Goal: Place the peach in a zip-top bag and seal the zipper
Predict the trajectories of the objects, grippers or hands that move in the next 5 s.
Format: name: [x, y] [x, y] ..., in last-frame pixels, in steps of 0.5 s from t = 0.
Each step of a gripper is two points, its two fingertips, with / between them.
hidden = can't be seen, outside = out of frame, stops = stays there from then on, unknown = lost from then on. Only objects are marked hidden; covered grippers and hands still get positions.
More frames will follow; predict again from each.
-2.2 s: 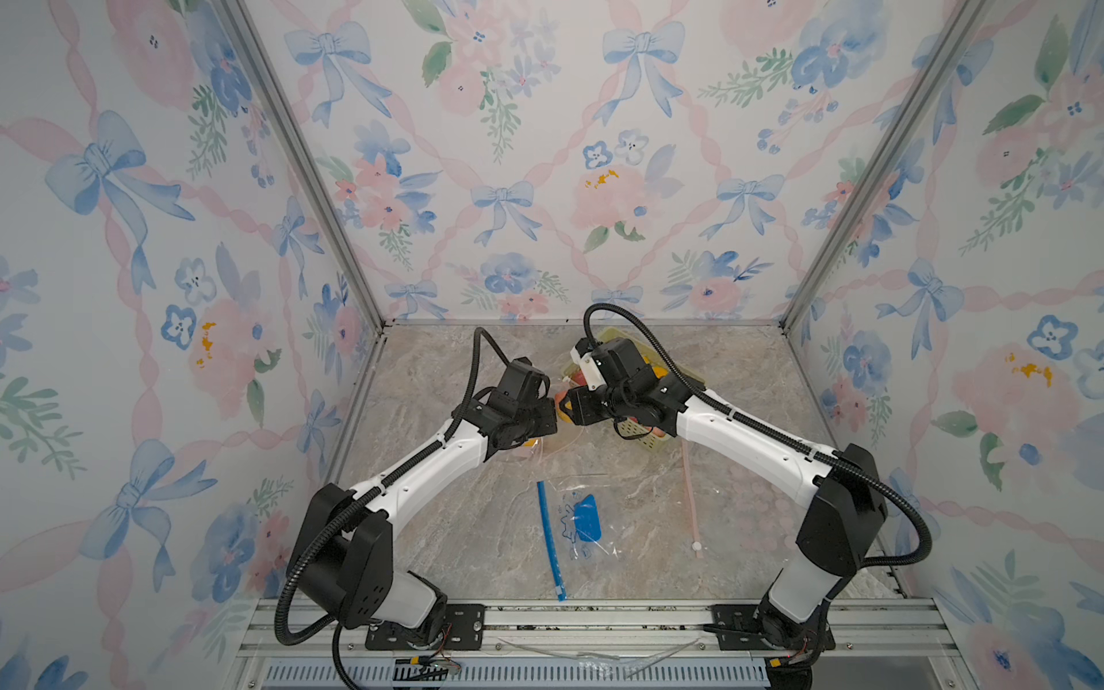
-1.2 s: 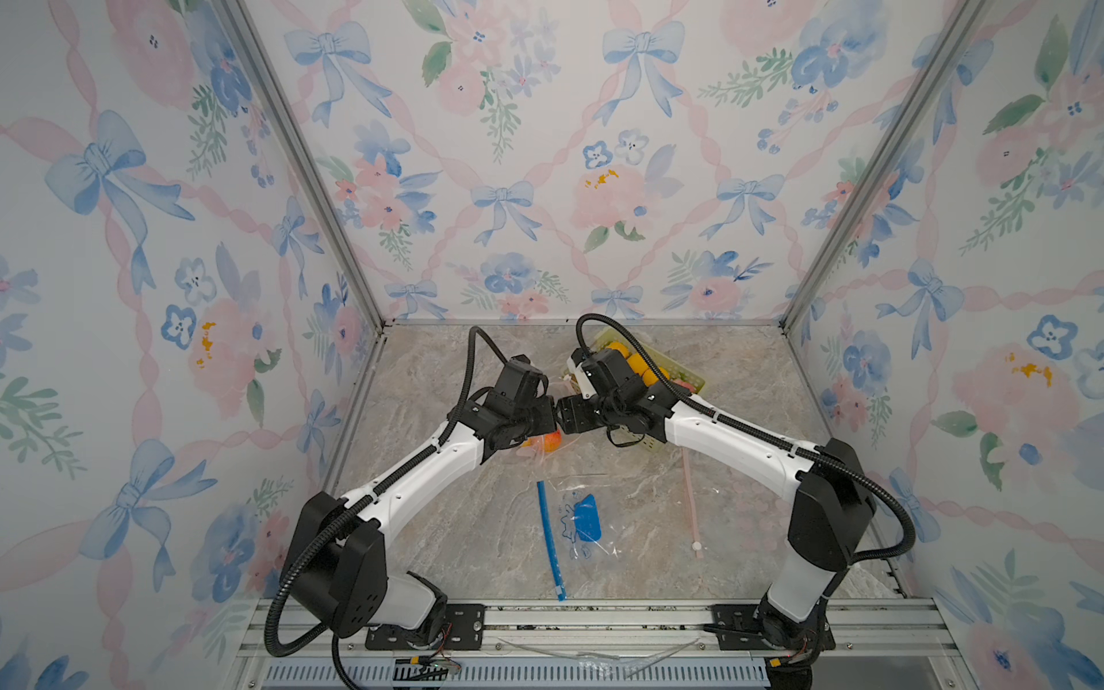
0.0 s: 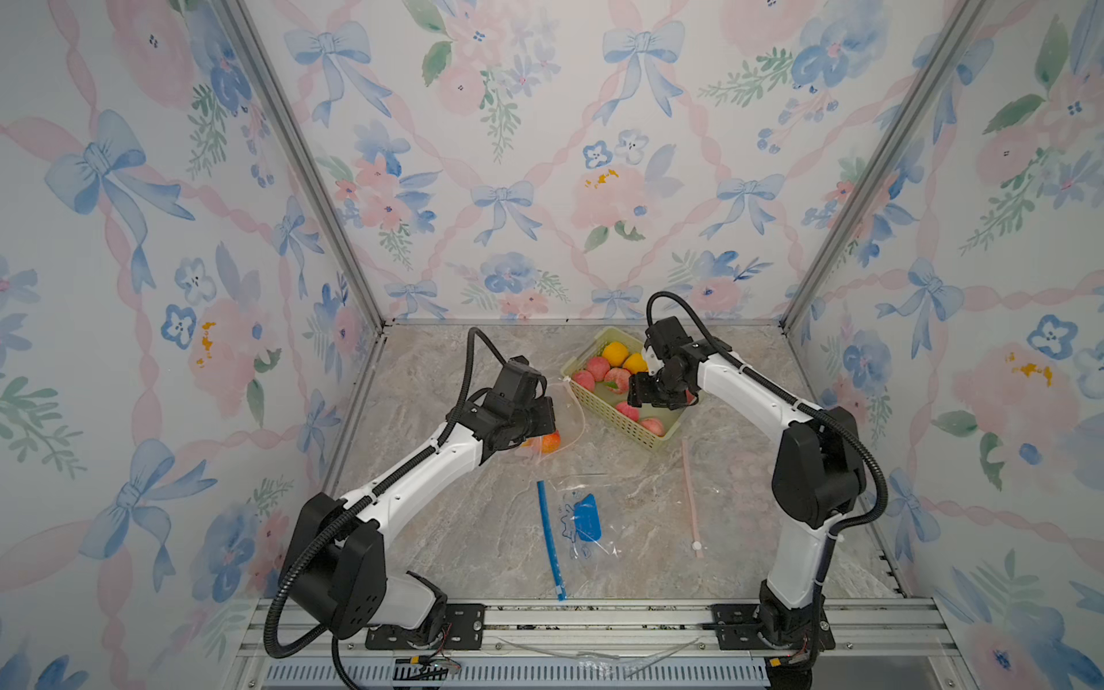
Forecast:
pink peach: [628, 412] [629, 412] [630, 412] [631, 411] hidden hidden hidden hidden [565, 411] [559, 422] [561, 424]
robot's right gripper: [630, 402]/[656, 403] [623, 409]/[649, 408] [620, 412]/[647, 411] [618, 410]/[644, 409] [615, 406]/[640, 405] [617, 406]/[635, 406] [628, 400]/[646, 399] [602, 392]/[620, 388] [561, 421]/[578, 417] [551, 417]/[577, 412] [567, 416]/[592, 415]

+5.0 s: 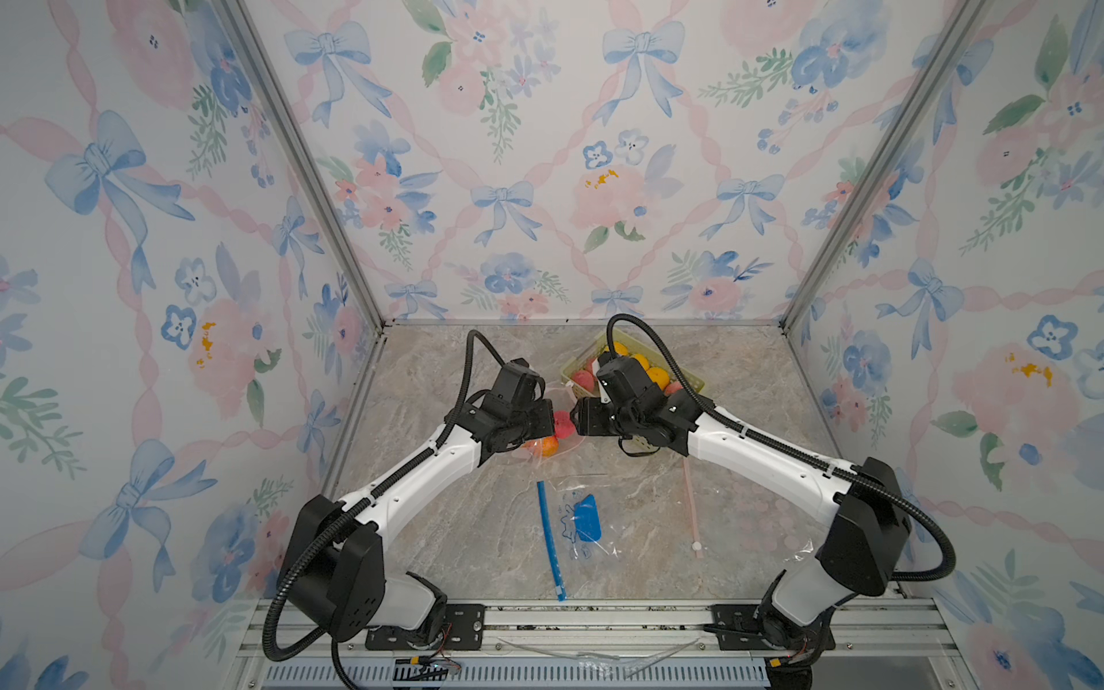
clear bag with pink zipper: [545, 423] [545, 423] [545, 423] [541, 429] [546, 426] [554, 424] [587, 427] [608, 429] stops
orange-red peach: [545, 445] [545, 445] [545, 444] [541, 443] [552, 448] [573, 442] [608, 436] [627, 435] [635, 438] stops
pink peach: [561, 424] [562, 423] [562, 421] [546, 427] [550, 424] [551, 423] [574, 425] [593, 426] [600, 429] [600, 441] [598, 449]
yellow fruit: hidden hidden hidden [523, 448] [533, 426] [533, 427] [553, 437] [570, 438] [577, 437] stops
yellow-orange fruit: hidden hidden hidden hidden [543, 442] [553, 438] [583, 442] [601, 444] stops
robot's left gripper: [547, 419]/[548, 419] [547, 420]/[548, 419] [547, 420]/[548, 419] [547, 414]/[548, 414] [508, 399]/[526, 394] [455, 403]/[480, 390] [453, 405]/[479, 394] [483, 393]/[509, 397] [545, 412]/[561, 435] [555, 413]/[562, 428] [558, 421]/[565, 437]
robot's right gripper: [570, 416]/[595, 416] [573, 437]/[597, 444] [563, 438]/[574, 442] [552, 420]/[552, 421] [559, 411]/[560, 410] [564, 398]/[564, 397] [598, 396]/[599, 396] [630, 399]/[630, 398] stops

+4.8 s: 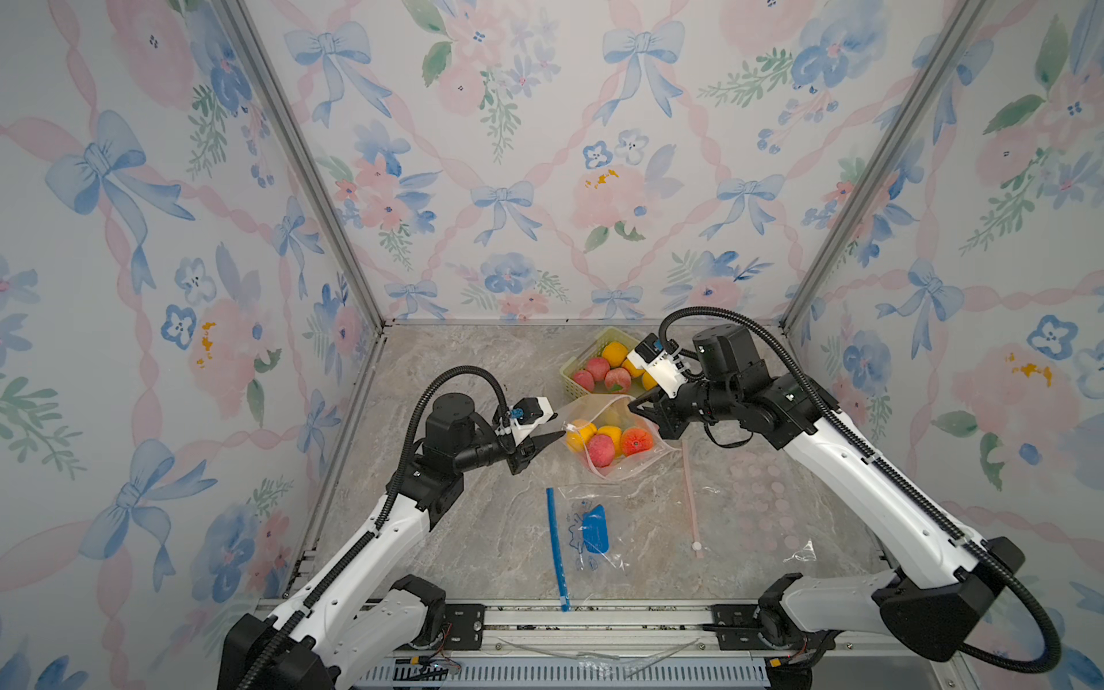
clear bag with pink zipper: [616, 433] [614, 435] [610, 442] [605, 451] [599, 444] [582, 431] stops
orange-red peach: [637, 440] [631, 443] [627, 455] [621, 468] [618, 459] [601, 450] stops
pink peach: [600, 448] [595, 450] [591, 456] [589, 462] [586, 456] [573, 446] stops
yellow fruit: [580, 436] [578, 436] [572, 445] [566, 455] [565, 454] [552, 451] [552, 443] stops
yellow-orange fruit: [609, 438] [605, 440] [601, 455] [597, 469] [595, 464] [583, 456] stops
robot's left gripper: [556, 417]/[563, 433] [563, 415]/[570, 432] [571, 423]/[571, 425] [554, 413]/[555, 416] [544, 407]/[545, 409] [531, 406]/[532, 408] [532, 400]/[533, 402] [533, 399]/[534, 401] [530, 394]/[532, 397] [497, 376]/[511, 392] [510, 396]/[525, 415]
robot's right gripper: [631, 407]/[631, 406] [628, 408]/[629, 408] [629, 408]/[629, 408] [624, 425]/[625, 425] [625, 410]/[626, 408] [610, 432]/[632, 407] [572, 415]/[597, 377] [555, 414]/[573, 383] [564, 407]/[566, 404] stops

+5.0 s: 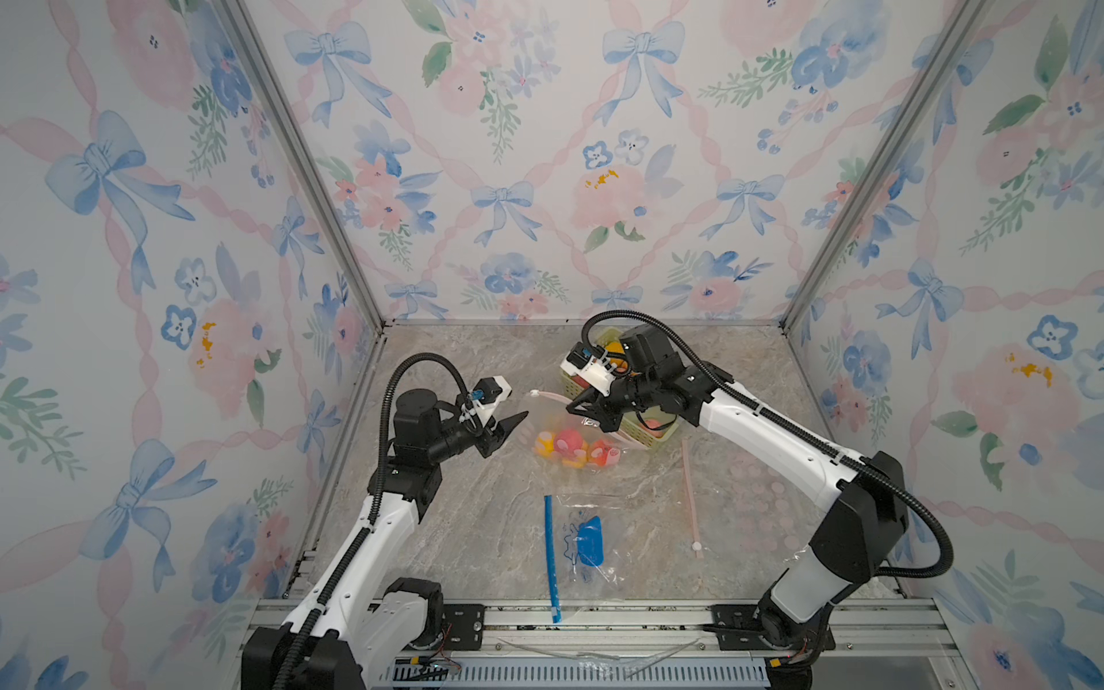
clear bag with pink zipper: [581, 435] [584, 433] [589, 437] [558, 434] [572, 424] [562, 426] [558, 425] [562, 422] [566, 419] stops
orange-red peach: [604, 455] [607, 457] [611, 461] [559, 453] [591, 445] [570, 452] [561, 451] [568, 445] [574, 441] [572, 446] [583, 445]
pink peach: [569, 443] [571, 443] [575, 447] [547, 438] [574, 432] [559, 436] [553, 435] [559, 430] stops
yellow fruit: [547, 443] [546, 444] [549, 448] [525, 437] [541, 427] [527, 432] [523, 430] [528, 424] stops
yellow-orange fruit: [574, 457] [576, 459] [580, 463] [542, 448] [561, 440] [544, 444] [536, 441] [540, 436] stops
robot's left gripper: [511, 394]/[526, 414] [526, 380]/[535, 396] [544, 392]/[545, 395] [551, 390]/[551, 391] [552, 379]/[553, 380] [553, 381]/[553, 382] [552, 381]/[553, 381] [552, 379]/[553, 380] [550, 378]/[550, 378] [550, 374]/[550, 374] [535, 367]/[536, 368]
robot's right gripper: [569, 409]/[569, 408] [578, 401]/[578, 400] [579, 407]/[579, 407] [574, 403]/[583, 378] [551, 398]/[560, 376] [548, 391]/[555, 376] [548, 385]/[550, 381] [548, 387]/[552, 378] [552, 381]/[554, 377] [559, 381]/[561, 377] [576, 386]/[578, 382]

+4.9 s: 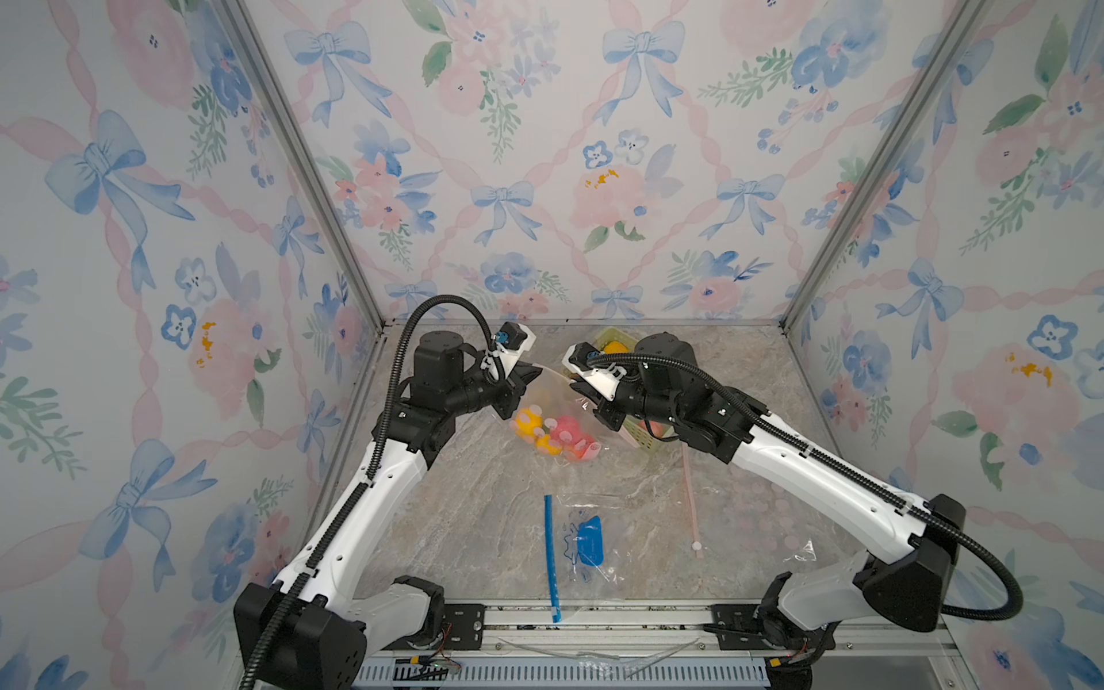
clear bag with pink zipper: [566, 416] [554, 397] [545, 391] [528, 382] [506, 370] stops
clear bag with blue zipper: [585, 554] [585, 554] [585, 554] [585, 554] [585, 554] [585, 554] [585, 554] [585, 554] [585, 554] [585, 554] [593, 533]
orange-red peach: [585, 448] [576, 430] [568, 420] [554, 405] [535, 378] stops
pink peach: [566, 431] [555, 412] [545, 405] [531, 393] [510, 374] [501, 366] [497, 372] stops
yellow fruit: [528, 421] [519, 407] [513, 406] [500, 403] [489, 398] stops
yellow-orange fruit: [549, 442] [542, 424] [536, 421] [526, 412] [515, 394] stops
robot's left gripper: [539, 370]/[540, 370] [512, 351]/[513, 351] [489, 343]/[490, 343] [476, 349]/[476, 349] [452, 356]/[453, 356] [459, 363]/[459, 362] [464, 382]/[464, 382] [462, 390]/[473, 389] [443, 378]/[480, 377] [428, 393]/[469, 384] [450, 408]/[487, 397]
robot's right gripper: [573, 385]/[575, 381] [588, 392]/[589, 388] [604, 399]/[606, 396] [587, 372]/[589, 370] [547, 339]/[550, 337] [530, 325]/[533, 323] [537, 382]/[551, 368] [540, 375]/[572, 352] [585, 505]/[629, 485] [587, 555]/[631, 540] [609, 542]/[612, 542]

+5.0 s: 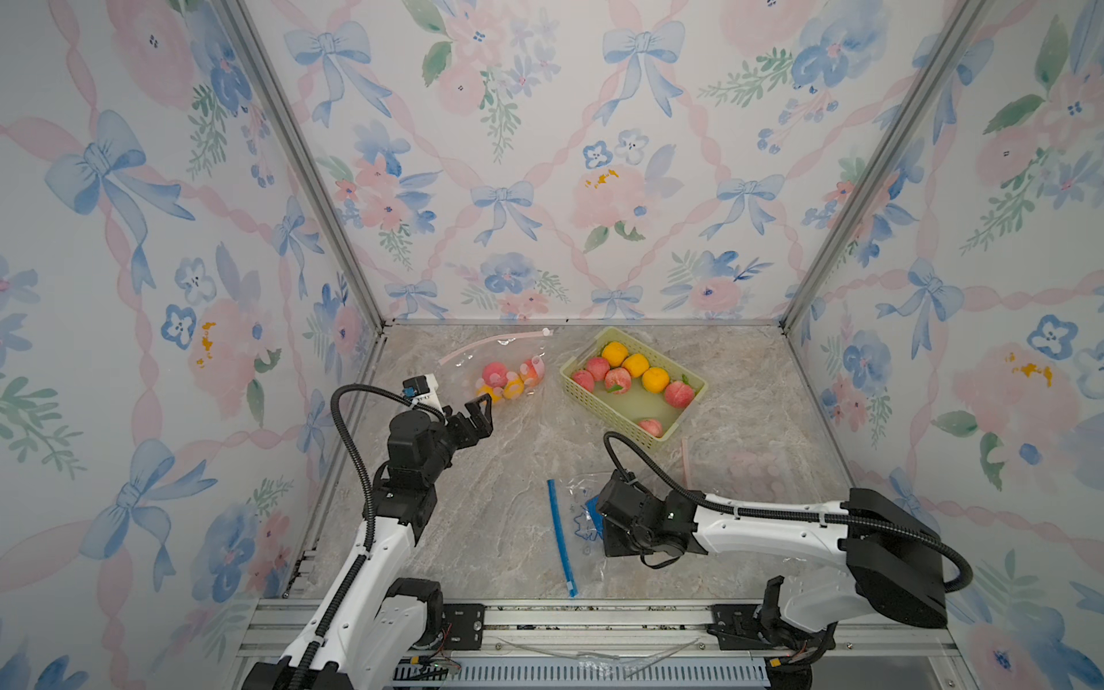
clear bag with blue zipper: [593, 531] [611, 461] [603, 436] [599, 432] [596, 434] [590, 435] [550, 429] [555, 447] stops
robot's left gripper: [452, 409]/[489, 398] [479, 428]/[506, 418] [531, 436]/[550, 440] [564, 433]/[572, 437] [567, 429]/[569, 431] [560, 431]/[561, 431] [545, 429]/[546, 429] [550, 446]/[550, 446] stops
robot's right gripper: [609, 539]/[611, 539] [625, 475]/[626, 475] [617, 445]/[617, 445] [610, 440]/[610, 441] [598, 454]/[598, 454] [589, 453]/[605, 452] [596, 435]/[616, 435] [555, 424]/[573, 425] [554, 425]/[565, 427] stops

